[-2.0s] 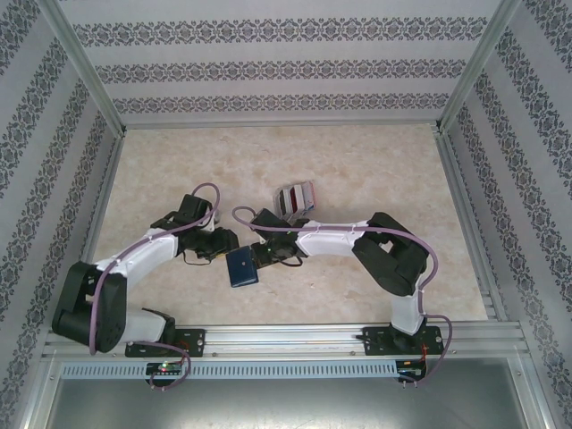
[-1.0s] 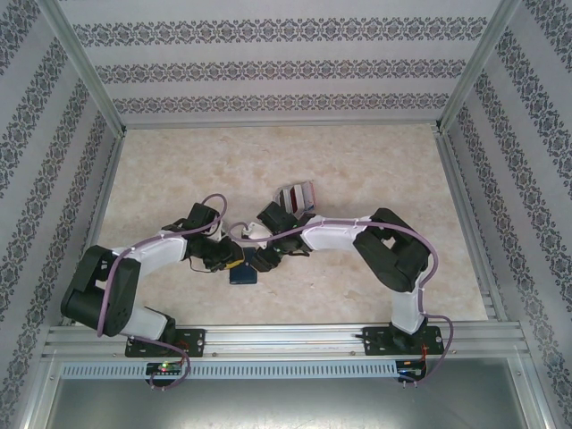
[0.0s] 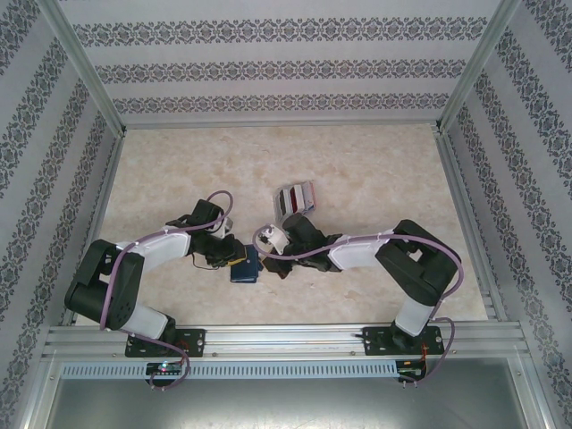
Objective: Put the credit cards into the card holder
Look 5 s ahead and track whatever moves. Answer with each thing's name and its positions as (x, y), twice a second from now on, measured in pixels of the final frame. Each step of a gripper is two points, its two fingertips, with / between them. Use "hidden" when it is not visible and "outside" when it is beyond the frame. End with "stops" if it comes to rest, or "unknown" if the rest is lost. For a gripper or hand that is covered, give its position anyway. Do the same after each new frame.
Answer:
robot's right gripper: (263, 263)/(263, 263) (259, 266)/(259, 265) (252, 267)/(252, 267) (263, 262)/(266, 256) (262, 260)/(266, 254) (262, 260)/(266, 255) (263, 261)/(266, 256) (262, 258)/(268, 254) (254, 256)/(260, 259) (250, 254)/(251, 254) (254, 253)/(255, 253)

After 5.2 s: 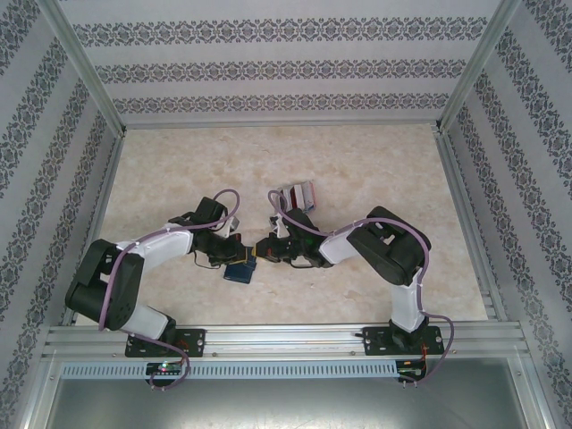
dark blue card holder: (240, 265) (240, 265) (240, 265) (240, 265) (249, 263) (256, 262) (256, 262) (252, 262) stops
robot's left gripper: (245, 259)/(245, 259) (245, 259)/(245, 259) (243, 259)/(243, 259) (244, 260)/(244, 260) (255, 257)/(255, 257) (258, 257)/(259, 257) (258, 257)/(258, 257) (253, 256)/(258, 254) (239, 247)/(240, 246) (229, 262)/(232, 260) (232, 263)/(234, 262)
robot's right gripper: (254, 253)/(254, 254) (254, 254)/(254, 254) (254, 254)/(254, 254) (254, 253)/(254, 253) (264, 248)/(264, 248) (266, 248)/(269, 248) (260, 260)/(261, 260) (261, 259)/(261, 259) (255, 261)/(260, 259) stops

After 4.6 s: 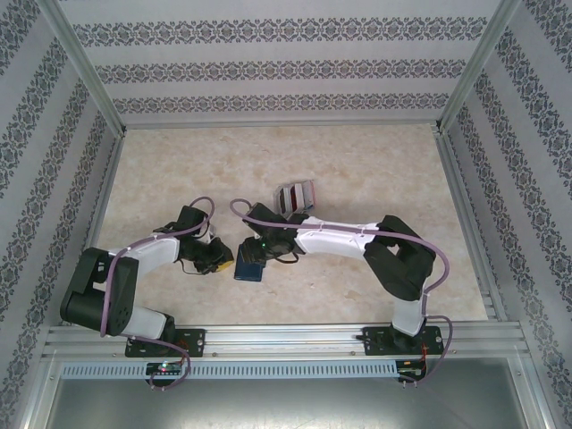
robot's right gripper: (248, 255)/(259, 253) (251, 259)/(258, 257) (252, 257)/(255, 256) (254, 256)/(254, 256) (253, 260)/(254, 260) (251, 265)/(252, 264) (250, 270)/(255, 264) (256, 258)/(257, 257) (258, 266)/(258, 266) stops

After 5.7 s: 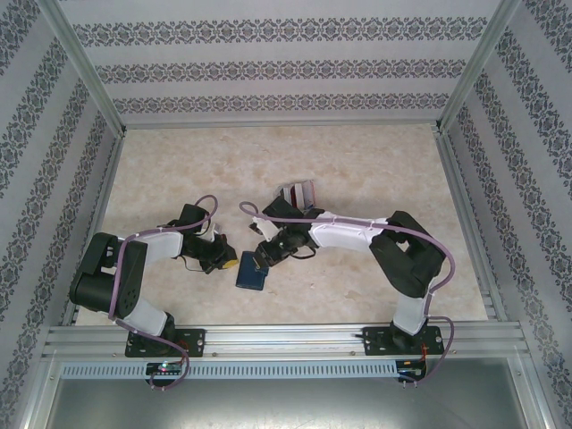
dark blue card holder: (252, 271) (255, 269) (258, 268) stops
robot's left gripper: (238, 261)/(238, 261) (234, 267)/(237, 264) (239, 281)/(244, 277) (255, 281)/(258, 279) (248, 272)/(250, 270) (242, 269)/(245, 266) stops
robot's right gripper: (258, 263)/(261, 261) (264, 265)/(274, 263) (264, 258)/(274, 259) (252, 246)/(261, 247) (267, 252)/(275, 248) (262, 261)/(269, 255) (266, 257)/(266, 256) (266, 258)/(266, 258) (266, 261)/(267, 261) stops

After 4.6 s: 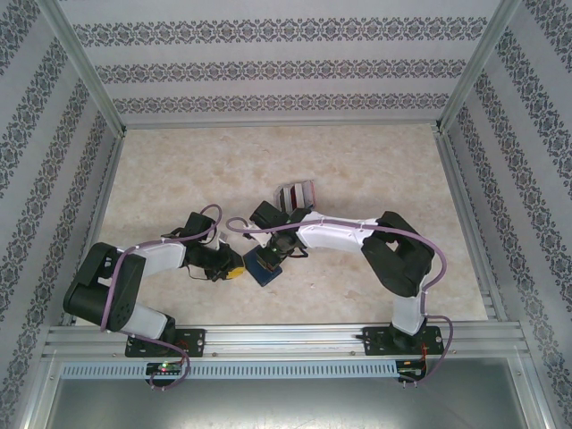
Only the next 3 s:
robot's left gripper: (243, 272)/(245, 269) (243, 271)/(246, 269) (226, 231)/(237, 225) (192, 203)/(223, 208) (176, 206)/(206, 209) (170, 203)/(200, 204) (170, 202)/(199, 203)
robot's right gripper: (265, 263)/(265, 262) (263, 265)/(264, 265) (271, 247)/(280, 241) (354, 205)/(389, 198) (371, 212)/(403, 212) (374, 194)/(405, 196) (372, 195)/(402, 196)

